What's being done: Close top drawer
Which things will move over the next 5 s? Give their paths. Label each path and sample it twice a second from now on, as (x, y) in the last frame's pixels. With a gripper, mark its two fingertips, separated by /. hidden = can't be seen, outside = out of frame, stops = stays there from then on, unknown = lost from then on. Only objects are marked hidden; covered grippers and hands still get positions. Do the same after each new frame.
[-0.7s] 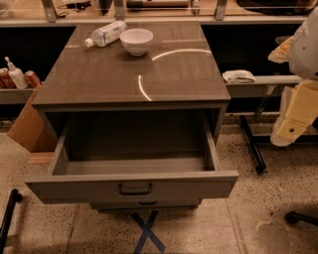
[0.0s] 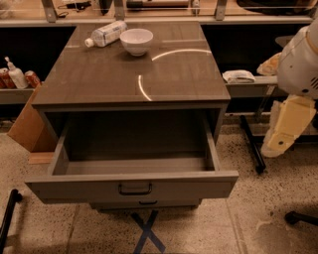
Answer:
gray drawer with black handle: (135, 157) (135, 157) (135, 157) (135, 157) (135, 157) (135, 157) (135, 157) (135, 157) (135, 154) (135, 149) (136, 145)
robot gripper with yellow fingers: (258, 71)/(267, 153) (234, 100)/(249, 179) (214, 126)/(231, 204) (212, 128)/(231, 206) (208, 153)/(222, 206) (204, 184)/(211, 206) (200, 203)/(203, 208) (196, 205)/(199, 210) (194, 198)/(197, 203) (192, 190)/(194, 195) (190, 187)/(193, 191)

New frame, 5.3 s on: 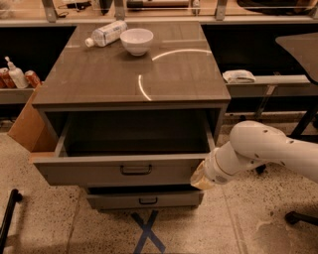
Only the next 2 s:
gray drawer with black handle: (136, 142) (136, 134) (137, 127) (137, 122) (137, 121)
robot gripper with yellow fingers: (191, 180)/(193, 185) (189, 169)/(192, 173) (190, 157)/(192, 161) (190, 150)/(192, 153) (190, 146)/(193, 149)

